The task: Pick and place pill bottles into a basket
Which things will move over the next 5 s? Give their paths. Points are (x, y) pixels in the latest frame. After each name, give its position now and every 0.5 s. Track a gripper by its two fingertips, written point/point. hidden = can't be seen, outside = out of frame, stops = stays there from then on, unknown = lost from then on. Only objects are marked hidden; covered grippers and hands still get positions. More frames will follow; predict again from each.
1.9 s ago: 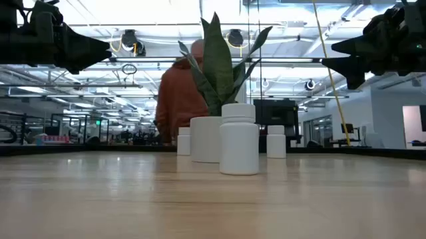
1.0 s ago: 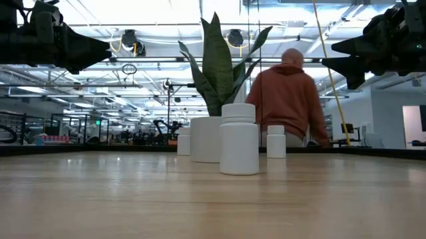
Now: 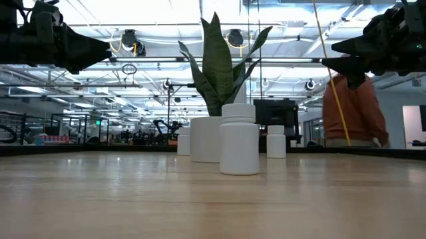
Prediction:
robot's right gripper: (331, 62)/(322, 74) (337, 16)/(326, 35) (329, 23)/(319, 42) (298, 74)/(297, 82) (282, 94)/(288, 96) (272, 109)/(279, 110) (267, 119)/(276, 119) (271, 125)/(281, 125) (271, 131)/(281, 131) (271, 130)/(278, 130) (268, 125)/(273, 125)

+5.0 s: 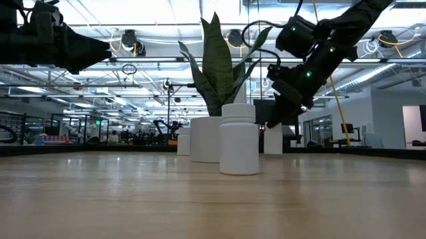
white pill bottle: (273, 138) (267, 77) (251, 56) hidden hidden hidden hidden hidden hidden hidden hidden
robot's right gripper: (268, 125)/(273, 125) (265, 64)/(271, 65) (253, 40)/(259, 42) (229, 54)/(235, 56) (236, 103)/(241, 103) (235, 123)/(240, 123) (236, 129)/(240, 130) (235, 130)/(241, 130) (234, 115)/(240, 116) (250, 90)/(250, 90) (262, 73)/(262, 73)

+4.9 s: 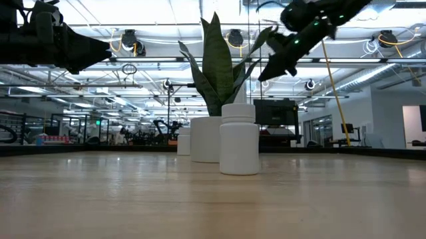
robot's right gripper: (259, 79)/(259, 79) (277, 44)/(277, 44) (305, 15)/(305, 15) outside outside outside outside outside outside outside outside

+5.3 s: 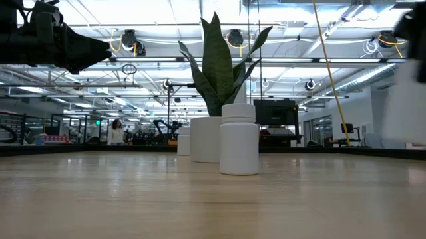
white pill bottle: (410, 103) (317, 37) (270, 7) hidden hidden hidden hidden hidden hidden hidden hidden
robot's right gripper: (415, 82)/(404, 88) (309, 12)/(313, 17) outside (237, 33)/(242, 36) (233, 65)/(239, 67) (240, 99)/(245, 100) (240, 112)/(245, 112) (241, 127)/(245, 128) (237, 130)/(242, 131) (235, 130)/(241, 131) (240, 116)/(244, 116)

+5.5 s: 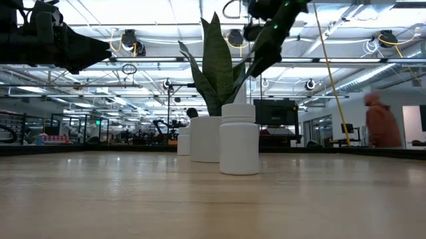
robot's left gripper: (112, 54)/(110, 47) (112, 54)/(110, 47) (112, 54)/(110, 47) (112, 54)/(110, 47) (112, 54)/(110, 47) (112, 54)/(110, 47) (112, 52)/(109, 40) (111, 56)/(111, 43) (109, 62)/(111, 47) (98, 13)/(97, 11) (80, 33)/(79, 33)
robot's right gripper: (252, 75)/(254, 76) (276, 42)/(276, 43) (316, 37)/(316, 37) (345, 44)/(345, 44) (352, 50)/(352, 50) (350, 60)/(350, 60) (347, 43)/(347, 43) stops

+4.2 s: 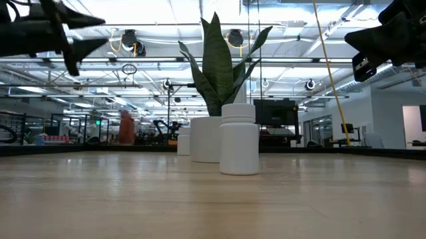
robot's left gripper: (109, 37)/(105, 20) (89, 9)/(89, 9) outside outside outside outside outside outside outside outside outside

